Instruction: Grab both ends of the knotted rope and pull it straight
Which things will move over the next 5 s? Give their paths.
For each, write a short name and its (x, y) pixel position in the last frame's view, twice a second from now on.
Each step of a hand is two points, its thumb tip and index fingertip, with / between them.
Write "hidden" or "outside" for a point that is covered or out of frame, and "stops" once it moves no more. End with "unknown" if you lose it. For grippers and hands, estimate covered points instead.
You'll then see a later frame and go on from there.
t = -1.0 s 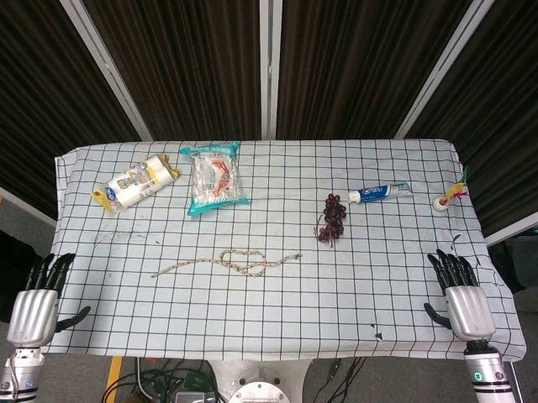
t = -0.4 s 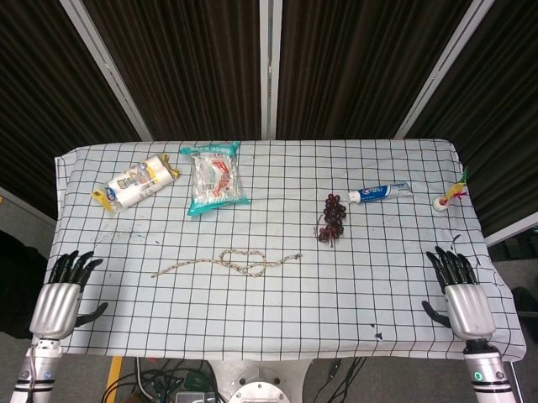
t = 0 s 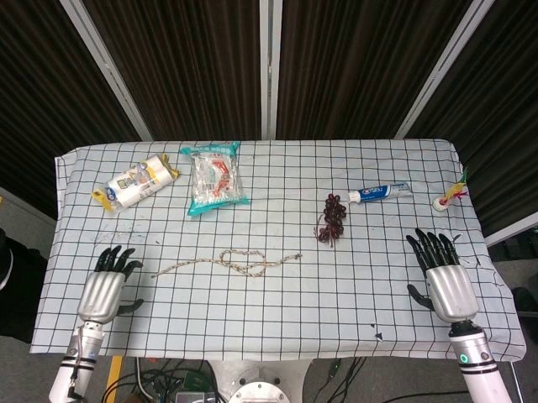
left robot hand: (142, 301)/(141, 265) (166, 290)/(167, 262) (167, 282)/(167, 258) (167, 274)/(167, 261) (165, 271)/(165, 265) stops
right robot hand: (409, 285)/(408, 237) (372, 277)/(361, 228) (361, 278)/(350, 230) (363, 276)/(352, 228) (362, 275)/(353, 228) (361, 275)/(351, 228) (354, 277)/(342, 233) (327, 279)/(307, 245) (303, 272)/(289, 249) (293, 266)/(283, 253) (286, 264)/(280, 256)

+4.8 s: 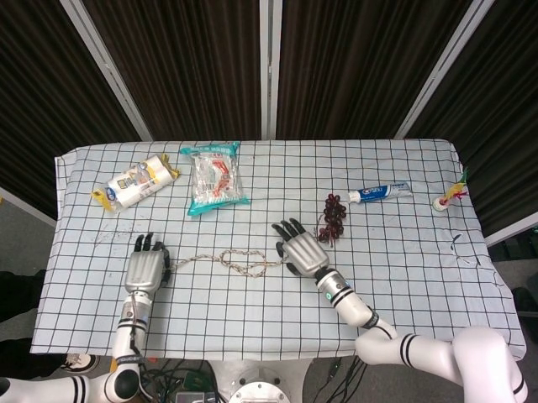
beige braided rope: (235, 263) (235, 264) (234, 264) (234, 264) (234, 264) (234, 264) (236, 264) (245, 267) (261, 275) (266, 283) (266, 285)
left robot hand: (169, 270)/(168, 266) (167, 270)/(166, 265) (166, 269)/(165, 265) (165, 269)/(164, 265) (165, 269)/(164, 265) (164, 269)/(164, 265) (162, 268)/(161, 264) (154, 269)/(153, 265) (136, 275)/(135, 271) (133, 278)/(132, 274) (134, 280)/(133, 276)
right robot hand: (288, 264)/(281, 255) (283, 262)/(279, 256) (282, 261)/(280, 257) (283, 261)/(280, 257) (283, 261)/(281, 257) (284, 260)/(282, 256) (293, 261)/(291, 257) (325, 266)/(322, 262) (380, 279)/(379, 275) (397, 286)/(396, 282) (396, 291)/(395, 288)

